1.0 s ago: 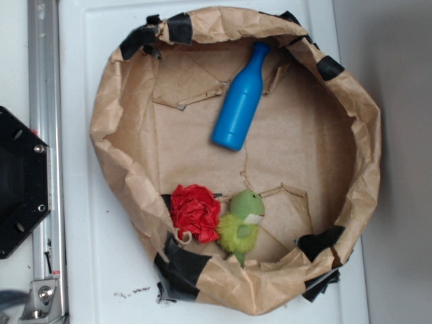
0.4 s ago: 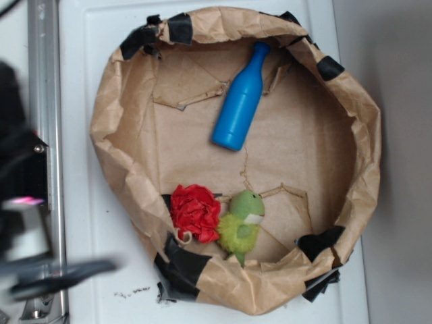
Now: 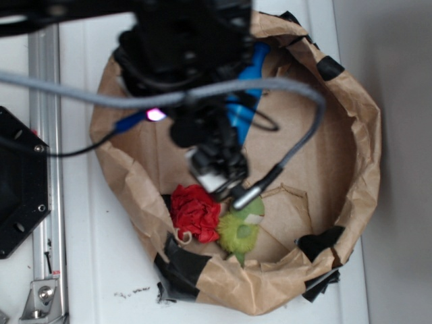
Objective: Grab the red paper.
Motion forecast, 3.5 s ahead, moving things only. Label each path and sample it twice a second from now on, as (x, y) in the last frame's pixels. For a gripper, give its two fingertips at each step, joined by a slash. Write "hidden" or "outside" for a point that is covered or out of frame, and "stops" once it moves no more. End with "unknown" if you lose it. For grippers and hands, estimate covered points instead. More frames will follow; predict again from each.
crumpled red paper: (195, 213) (195, 213) (195, 213) (196, 213) (197, 214) (204, 205) (232, 154) (254, 113)
green plush toy: (242, 224) (242, 224) (242, 224) (245, 225) (250, 228) (259, 229) (279, 225) (295, 223)
black robot gripper: (165, 115)/(217, 86) (177, 115)/(227, 83) (175, 136)/(229, 110) (174, 166)/(229, 148) (178, 192)/(229, 180) (186, 204)/(232, 196) (212, 159)/(252, 146) (234, 123)/(267, 105)

